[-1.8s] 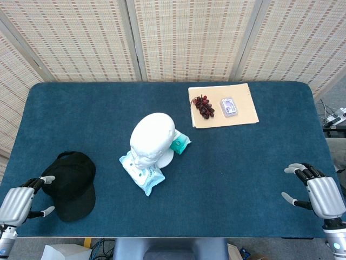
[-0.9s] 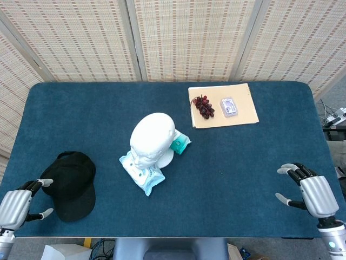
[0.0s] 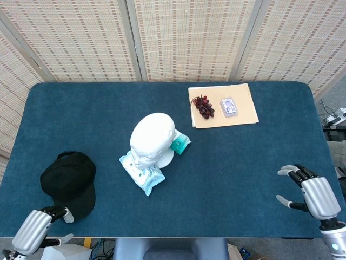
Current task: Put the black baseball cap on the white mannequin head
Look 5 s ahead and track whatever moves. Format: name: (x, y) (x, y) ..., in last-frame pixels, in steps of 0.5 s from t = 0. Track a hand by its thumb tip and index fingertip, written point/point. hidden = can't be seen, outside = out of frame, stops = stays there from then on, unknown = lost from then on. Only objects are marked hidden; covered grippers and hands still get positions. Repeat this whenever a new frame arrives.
black baseball cap: (70, 185) (70, 185) (70, 185) (70, 184) (65, 179) (59, 171) (57, 167) stops
left robot hand: (72, 235)/(72, 221) (82, 225)/(91, 217) (83, 214)/(95, 206) (78, 204)/(89, 197) (68, 196)/(78, 189) (59, 188)/(68, 180) (55, 182)/(64, 174) (62, 197)/(65, 182) (66, 204)/(67, 187) stops

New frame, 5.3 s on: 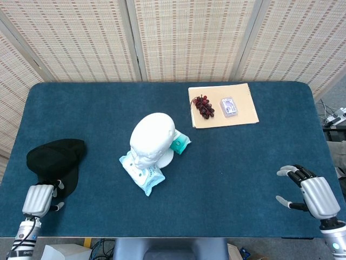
black baseball cap: (56, 166) (56, 166) (56, 166) (56, 166) (55, 163) (49, 155) (48, 152) (49, 149) (49, 148) (46, 146) (43, 144)
left robot hand: (63, 203)/(63, 188) (62, 201)/(61, 186) (60, 199)/(58, 186) (59, 199)/(57, 186) (56, 196)/(53, 183) (52, 187)/(48, 173) (48, 183)/(44, 171) (43, 178)/(41, 171) (40, 176)/(39, 171) (37, 171)/(36, 166) (34, 165)/(32, 160)

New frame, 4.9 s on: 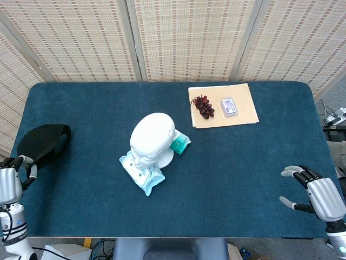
black baseball cap: (42, 145) (44, 143) (43, 133) (50, 125) (65, 113) (90, 104) (118, 105) (139, 108) (151, 112) (157, 118) (158, 124)
left robot hand: (35, 166)/(32, 161) (31, 160)/(29, 156) (28, 152)/(27, 147) (34, 146)/(32, 141) (48, 139)/(46, 134) (73, 134)/(72, 128) (102, 134)/(102, 128) (124, 137)/(126, 131) (138, 143)/(141, 137) (146, 152)/(149, 145) (150, 159)/(153, 151)
right robot hand: (280, 197)/(281, 174) (280, 197)/(282, 174) (280, 197)/(282, 174) (280, 197)/(282, 173) (282, 197)/(283, 173) (284, 196)/(286, 172) (287, 195)/(290, 171) (290, 194)/(294, 170) stops

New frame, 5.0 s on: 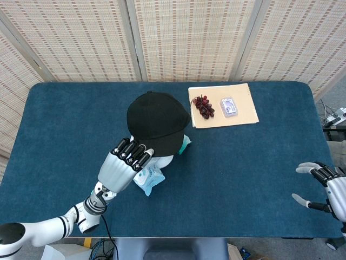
black baseball cap: (158, 124) (156, 129) (153, 135) (152, 142) (152, 146) stops
left robot hand: (150, 159)/(153, 151) (154, 167)/(158, 161) (153, 171)/(156, 164) (152, 177)/(156, 172) (152, 182)/(158, 175) (150, 183)/(162, 167) (146, 185)/(159, 166) (138, 184)/(149, 164) (121, 183)/(128, 161) (97, 184)/(99, 160) (79, 189)/(78, 166)
right robot hand: (292, 194)/(296, 170) (292, 194)/(296, 170) (292, 194)/(296, 170) (292, 194)/(295, 171) (292, 194)/(295, 171) (291, 195)/(294, 171) (290, 195)/(293, 171) (289, 195)/(292, 171) (287, 196)/(290, 171) (285, 196)/(287, 172) (282, 196)/(284, 172)

